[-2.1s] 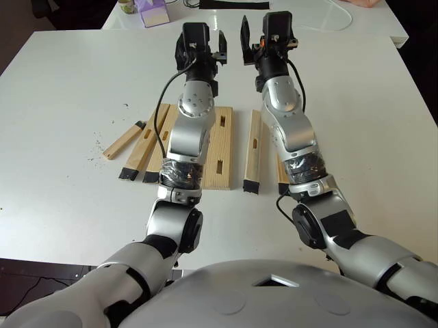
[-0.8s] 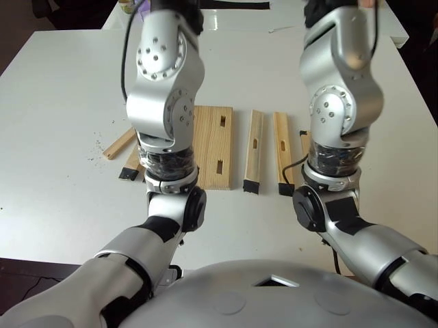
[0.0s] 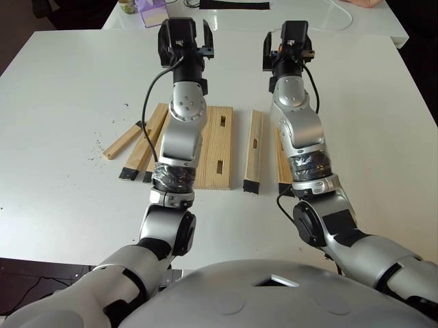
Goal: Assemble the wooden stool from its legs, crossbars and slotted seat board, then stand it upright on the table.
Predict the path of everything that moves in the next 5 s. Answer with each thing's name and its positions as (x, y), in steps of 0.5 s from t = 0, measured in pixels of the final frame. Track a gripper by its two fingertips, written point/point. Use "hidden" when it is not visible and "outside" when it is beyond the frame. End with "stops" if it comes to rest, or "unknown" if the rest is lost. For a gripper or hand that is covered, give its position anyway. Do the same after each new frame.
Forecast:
short wooden crossbar: (125, 140) (125, 140) (125, 140) (126, 139) (127, 138) (125, 140) (125, 140) (126, 135) (129, 113) hidden (242, 44)
left gripper: (165, 20)/(205, 19) (171, 25)/(210, 23) (150, 49)/(185, 48) (112, 84)/(140, 88) (87, 116)/(109, 124) (114, 134)/(131, 149) (112, 140)/(128, 153) (115, 141)/(123, 148) (129, 104)/(137, 109) (181, 0)/(197, 2) (222, 70)/(231, 84)
right gripper: (270, 31)/(305, 31) (259, 29)/(296, 29) (267, 33)/(303, 35) (287, 41)/(319, 47) (305, 48)/(334, 56) (315, 49)/(343, 58) (316, 48)/(345, 57) (318, 47)/(347, 56) (315, 39)/(343, 46) (287, 0)/(308, 0) (256, 1)/(267, 0)

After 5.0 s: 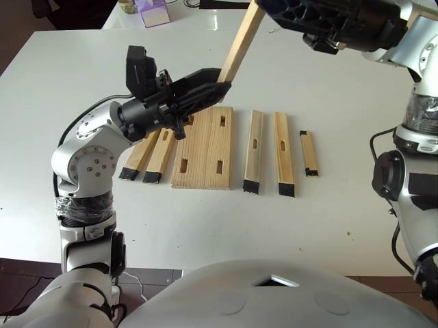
short wooden crossbar: (242, 44) (246, 46) (252, 46) (267, 91) (291, 119) (292, 128) (291, 131) (291, 130) (290, 127) (289, 128) (289, 132)
left gripper: (222, 70)/(231, 84) (224, 70)/(233, 84) (227, 70)/(235, 85) (168, 68)/(184, 71) (176, 46)/(196, 39) (196, 45)/(216, 40) (200, 45)/(221, 39) (203, 46)/(223, 41) (208, 48)/(227, 43) (207, 48)/(226, 43) (202, 46)/(221, 40)
right gripper: (256, 1)/(267, 0) (252, 11)/(258, 4) (249, 21)/(249, 9) (258, 83)/(263, 71) (283, 118)/(284, 105) (284, 127)/(285, 115) (284, 130)/(284, 118) (282, 129)/(283, 117) (280, 124)/(282, 113) (283, 128)/(285, 115) (291, 141)/(295, 125)

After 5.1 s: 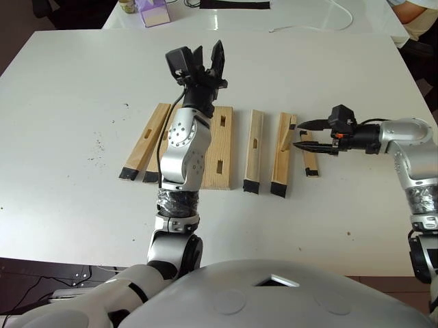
short wooden crossbar: (289, 133) (289, 133) (289, 133) (289, 133) (287, 132) (286, 132) (284, 131) (283, 131) (283, 131) (281, 129) (309, 49)
wooden leg with black tip: (282, 155) (282, 155) (282, 155) (282, 155) (281, 155) (280, 154) (281, 153) (281, 152) (280, 152) (276, 147) (275, 67)
left gripper: (201, 46)/(220, 40) (194, 46)/(212, 39) (187, 46)/(204, 38) (174, 47)/(190, 37) (138, 51)/(154, 38) (111, 56)/(125, 40) (114, 61)/(129, 46) (118, 66)/(132, 51) (120, 67)/(134, 53) (121, 67)/(135, 53) (159, 63)/(173, 47)
right gripper: (293, 143)/(297, 126) (278, 125)/(284, 108) (263, 106)/(272, 90) (252, 99)/(263, 84) (262, 141)/(273, 125) (270, 174)/(282, 158) (278, 170)/(291, 155) (281, 168)/(297, 154) (272, 172)/(290, 158) (277, 167)/(293, 156) (277, 100)/(287, 96)

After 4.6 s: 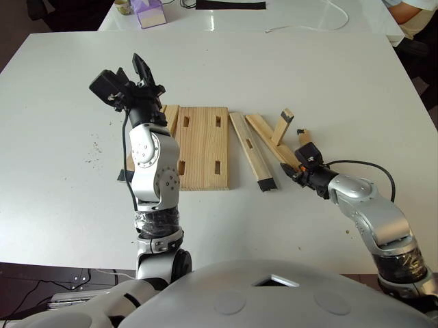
short wooden crossbar: (282, 127) (315, 29) hidden hidden (296, 27) (281, 31) (208, 70) (203, 97) (199, 124) (201, 143) (211, 150)
wooden leg with black tip: (276, 146) (274, 48) (272, 33) (252, 48) (237, 64) (233, 75) (164, 89) (158, 105) (152, 122) (153, 136) (163, 144)
slotted wooden seat board: (201, 149) (201, 149) (202, 149) (202, 149) (202, 149) (202, 149) (202, 149) (202, 149) (202, 149) (204, 151) (212, 151)
left gripper: (120, 67)/(135, 53) (169, 61)/(182, 46) (179, 0)/(198, 0) (191, 4)/(208, 2) (201, 12)/(217, 8) (195, 41)/(213, 37) (152, 60)/(162, 72) (154, 79)/(159, 95) (156, 99)/(157, 119) (161, 117)/(160, 139) (172, 128)/(170, 151)
right gripper: (280, 164)/(295, 154) (276, 84)/(285, 82) (274, 55)/(290, 45) (275, 87)/(285, 71) (276, 114)/(281, 93) (275, 111)/(274, 92) (308, 92)/(320, 69) (308, 92)/(322, 71) (309, 92)/(324, 73) (305, 93)/(321, 75) (295, 97)/(310, 80)

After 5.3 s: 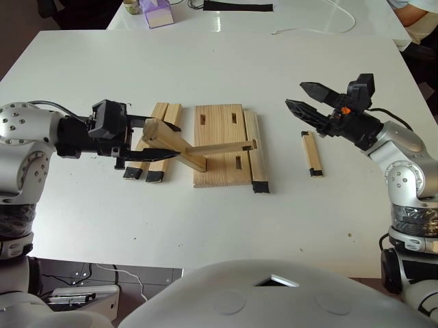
wooden leg with black tip: (146, 141) (144, 142) (143, 142) (143, 142) (143, 143) hidden hidden (232, 3) (253, 11) (263, 19) (265, 18)
left gripper: (181, 130)/(181, 153) (150, 124)/(159, 142) (126, 124)/(142, 138) (130, 147)/(148, 155) (135, 144)/(153, 150) (158, 79)/(178, 82) (182, 13)/(204, 14) (209, 15)/(232, 37) (214, 45)/(235, 71) (218, 62)/(238, 88) (222, 56)/(234, 82)
right gripper: (285, 100)/(300, 84) (288, 98)/(304, 84) (291, 96)/(307, 85) (290, 96)/(306, 88) (289, 98)/(306, 92) outside outside outside outside outside outside

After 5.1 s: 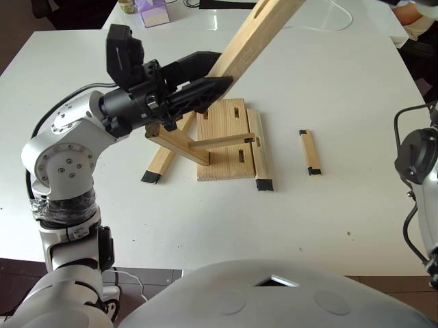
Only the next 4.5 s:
short wooden crossbar: (222, 141) (222, 141) (222, 141) (221, 141) (219, 139) (219, 140) (216, 134) (217, 130) (217, 131) (212, 134)
wooden leg with black tip: (175, 140) (175, 140) (175, 140) (175, 139) (172, 136) (172, 139) (170, 131) (172, 126) hidden (166, 128)
slotted wooden seat board: (223, 140) (223, 140) (223, 140) (223, 140) (222, 138) (222, 139) (221, 132) (223, 130) (223, 133) (221, 136)
wooden leg with black tip: (266, 18) (272, 64) (279, 110) (276, 122) (270, 121) (263, 128) (262, 125) (262, 121) (262, 122) (258, 125)
left gripper: (223, 54)/(233, 80) (166, 49)/(178, 58) (109, 44)/(123, 36) (111, 52)/(125, 43) (128, 74)/(143, 67) (134, 103)/(148, 95) (126, 94)/(138, 83) (134, 34)/(163, 30) (191, 69)/(216, 72) (215, 111)/(225, 110)
right gripper: outside outside (270, 119)/(270, 98) (264, 123)/(264, 103) (258, 127)/(256, 106) (250, 136)/(247, 115) (246, 133)/(246, 111) (246, 128)/(247, 107) (247, 130)/(247, 109) (242, 134)/(242, 112)

